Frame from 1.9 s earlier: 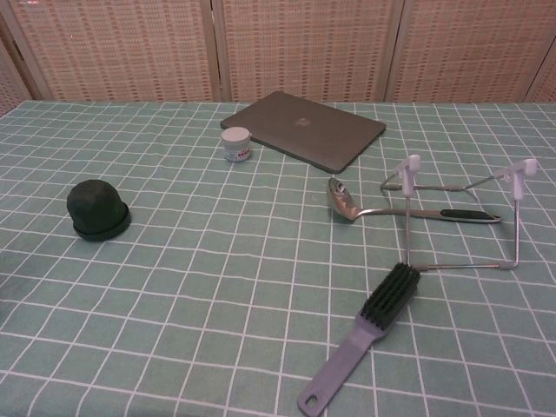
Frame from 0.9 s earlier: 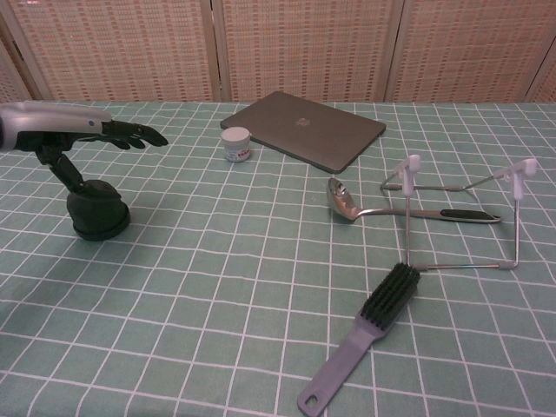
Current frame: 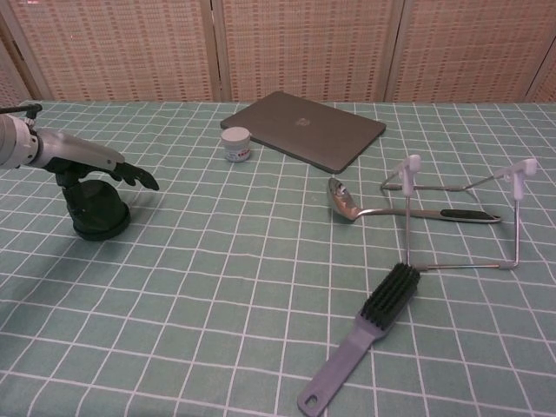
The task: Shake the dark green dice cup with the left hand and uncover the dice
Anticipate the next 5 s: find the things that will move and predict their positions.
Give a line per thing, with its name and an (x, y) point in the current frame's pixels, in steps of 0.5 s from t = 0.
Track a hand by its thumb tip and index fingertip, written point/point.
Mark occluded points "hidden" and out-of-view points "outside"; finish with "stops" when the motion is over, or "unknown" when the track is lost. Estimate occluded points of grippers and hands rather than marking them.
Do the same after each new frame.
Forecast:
dark green dice cup: (96, 207) (96, 207) (83, 210) (70, 213) (79, 186) (90, 105) (94, 139) (74, 193) (16, 181) (76, 162) (94, 152)
round dark dice tray: (102, 221) (102, 221) (89, 227) (76, 230) (88, 202) (119, 113) (123, 150) (87, 210) (24, 190) (90, 176) (113, 165)
left robot hand: (88, 227)/(158, 189) (83, 235)/(149, 197) (81, 235)/(117, 215) (69, 239)/(105, 217) (80, 207)/(114, 180) (93, 96)/(128, 80) (95, 131)/(140, 117) (73, 219)/(116, 191) (17, 207)/(56, 178) (81, 179)/(112, 149) (103, 157)/(137, 137)

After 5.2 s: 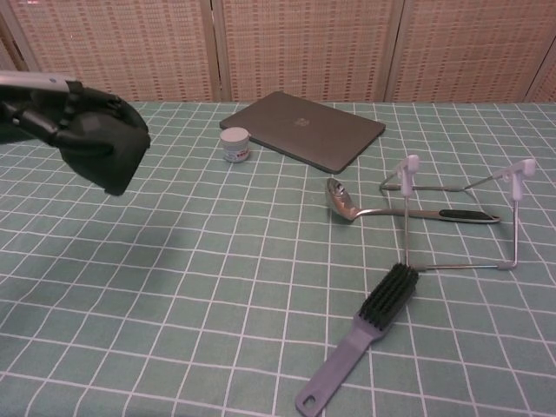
dark green dice cup: (102, 149) (90, 208) (90, 215) (92, 214) (95, 210) (94, 210) (93, 211) (93, 191) (51, 184) (51, 197) (51, 197)
round dark dice tray: (122, 161) (102, 221) (99, 228) stops
left robot hand: (112, 149)/(147, 132) (93, 225)/(132, 202) (94, 242)/(130, 215) (92, 243)/(138, 209) (84, 230)/(145, 183) (77, 218)/(132, 174) (78, 221)/(116, 193) (75, 199)/(113, 170) (31, 190)/(69, 163) (31, 202)/(79, 152) (31, 173)/(67, 118)

